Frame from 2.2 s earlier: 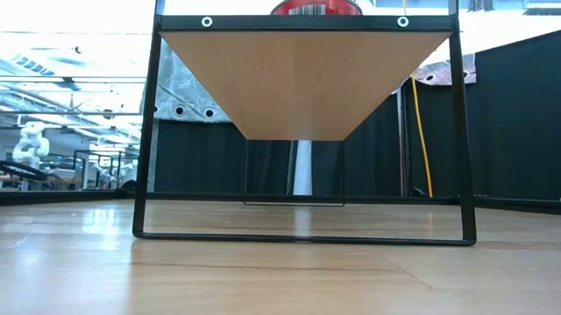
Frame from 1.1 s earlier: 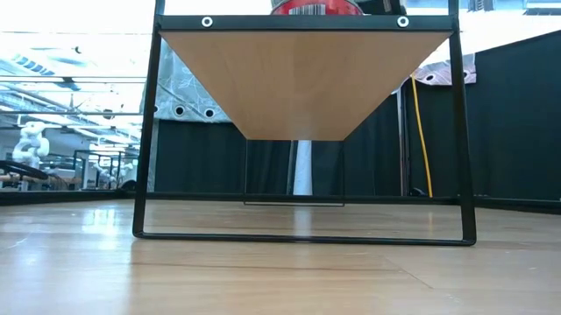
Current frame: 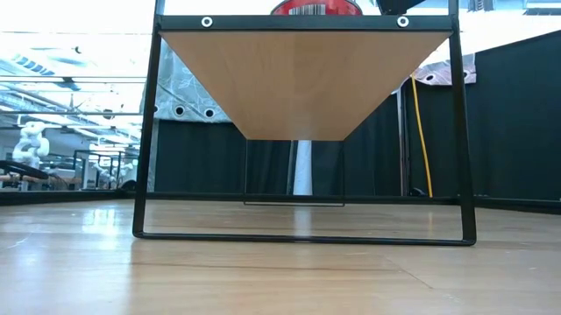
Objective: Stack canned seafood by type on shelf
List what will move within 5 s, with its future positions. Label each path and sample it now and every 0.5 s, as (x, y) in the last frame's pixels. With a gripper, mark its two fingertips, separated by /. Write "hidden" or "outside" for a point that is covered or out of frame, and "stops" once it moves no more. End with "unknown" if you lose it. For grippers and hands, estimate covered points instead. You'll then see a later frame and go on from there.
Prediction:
robot's right gripper: (306, 15)/(320, 44) (303, 12)/(326, 53) (303, 14)/(325, 53) (304, 15)/(325, 52) (309, 8)/(329, 42) outside/(333, 34) outside outside outside outside outside

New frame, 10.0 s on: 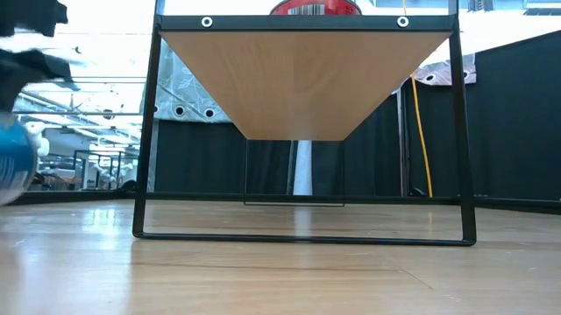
robot's left gripper: outside outside outside outside outside outside (294, 17)/outside (295, 16)/outside (296, 18)/outside (293, 25)/(299, 3) (294, 26)/outside

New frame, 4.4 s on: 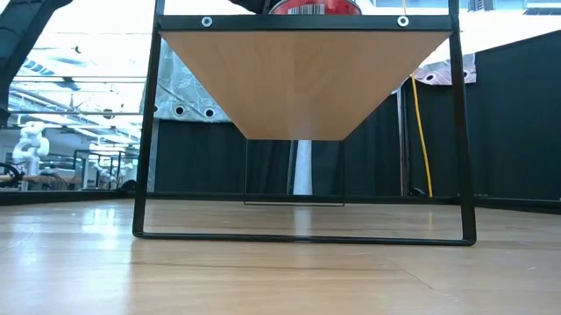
robot's left gripper: (292, 25)/(299, 3) (293, 26)/(300, 1) (292, 33)/(300, 6) (286, 38)/(296, 13) (289, 41)/(299, 14) (288, 41)/(298, 15) outside outside outside (177, 15)/(177, 15) (168, 58)/(168, 58)
robot's right gripper: outside outside outside outside outside outside outside outside outside (425, 7)/(425, 7) (406, 66)/(406, 66)

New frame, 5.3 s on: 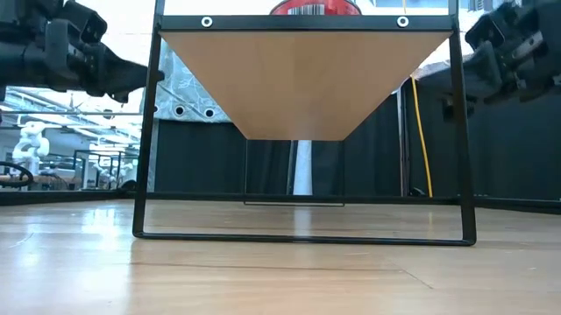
robot's left gripper: (161, 75)/(161, 75) (155, 57)/(155, 57) (146, 57)/(146, 56) (145, 60)/(145, 60) (145, 69)/(145, 69) (148, 84)/(148, 84) stops
robot's right gripper: (410, 80)/(410, 80) (425, 88)/(425, 88) (438, 76)/(438, 76) (450, 69)/(450, 69) (452, 69)/(452, 69) (447, 71)/(447, 71) stops

